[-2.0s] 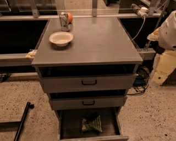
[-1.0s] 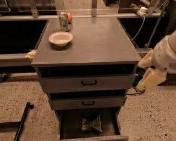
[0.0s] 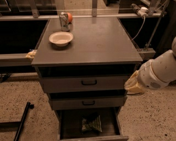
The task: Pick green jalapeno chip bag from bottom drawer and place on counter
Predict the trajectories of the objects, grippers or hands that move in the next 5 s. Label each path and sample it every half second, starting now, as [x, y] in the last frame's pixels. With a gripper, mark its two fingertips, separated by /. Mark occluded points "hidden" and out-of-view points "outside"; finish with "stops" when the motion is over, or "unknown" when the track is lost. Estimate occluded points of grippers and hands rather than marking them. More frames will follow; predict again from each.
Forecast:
robot gripper with yellow fingers: [125, 85]/[125, 88] [118, 96]/[119, 99] [106, 107]/[106, 110] [100, 109]/[100, 112] [98, 110]/[98, 112] [97, 113]/[97, 115] [95, 113]/[95, 115] [94, 115]/[94, 117] [93, 117]/[93, 119] [92, 121]/[92, 123] [90, 123]/[90, 125]

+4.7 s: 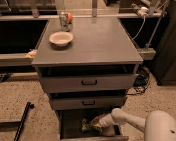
green jalapeno chip bag: [91, 123] [91, 123] [91, 123] [91, 123] [91, 123] [91, 124] [92, 124] [96, 126] [99, 122] [101, 117] [102, 115]
robot gripper with yellow fingers: [91, 123]/[91, 124] [89, 123]/[89, 125] [87, 118]/[88, 129] [88, 113]/[89, 133] [88, 114]/[89, 133] [88, 118]/[89, 131] [89, 121]/[90, 128] [93, 122]/[94, 127] [97, 118]/[97, 123] [99, 113]/[99, 118] [99, 111]/[99, 116]

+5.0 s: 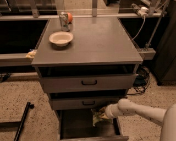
green jalapeno chip bag: [102, 115] [100, 117] [98, 118] [100, 121] [99, 120] [97, 114] [96, 113] [95, 112] [94, 99] [92, 80] [91, 67]
robot gripper with yellow fingers: [99, 111]/[99, 116] [97, 112]/[97, 118] [95, 113]/[94, 119] [97, 115]/[96, 122] [96, 115]/[95, 121] [94, 108]/[93, 115] [91, 104]/[91, 113] [90, 102]/[89, 112] [88, 89]/[88, 99] [87, 70]/[87, 78] [85, 56]/[86, 65]

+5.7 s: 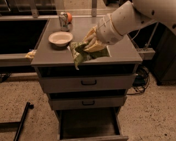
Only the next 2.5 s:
green jalapeno chip bag: [89, 53] [89, 46] [89, 38] [90, 33] [91, 32] [93, 43]
robot gripper with yellow fingers: [83, 41]/[84, 50] [85, 35]/[85, 43] [86, 29]/[86, 36] [88, 25]/[88, 32] [88, 23]/[88, 31] [90, 14]/[91, 41]

